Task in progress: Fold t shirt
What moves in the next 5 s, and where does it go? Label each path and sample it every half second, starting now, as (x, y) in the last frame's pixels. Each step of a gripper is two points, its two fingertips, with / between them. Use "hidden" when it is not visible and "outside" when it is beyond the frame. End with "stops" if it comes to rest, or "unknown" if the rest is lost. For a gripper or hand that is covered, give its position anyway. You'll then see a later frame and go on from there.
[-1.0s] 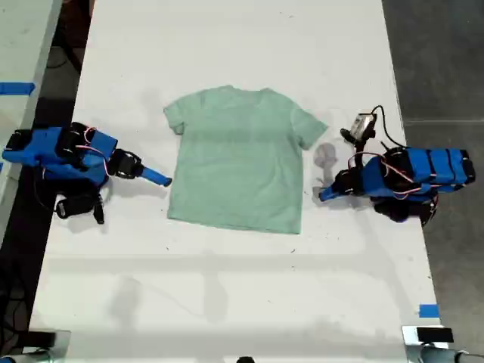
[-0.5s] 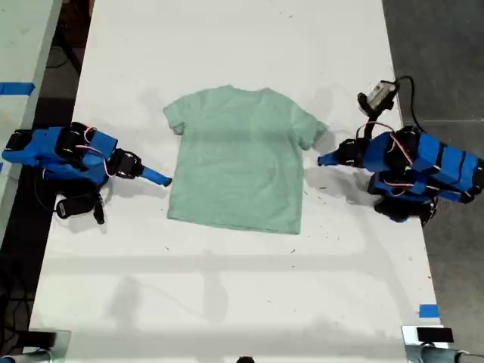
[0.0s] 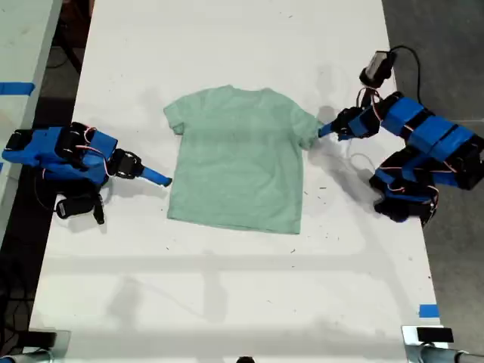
mint green t-shirt: (240, 157) (240, 157) (236, 161) (234, 165) stops
robot's right gripper: (335, 134)/(347, 138) (324, 130)/(334, 133) (286, 120)/(288, 120) (245, 137)/(257, 135) (307, 141)/(307, 141) (316, 183)/(316, 183) stops

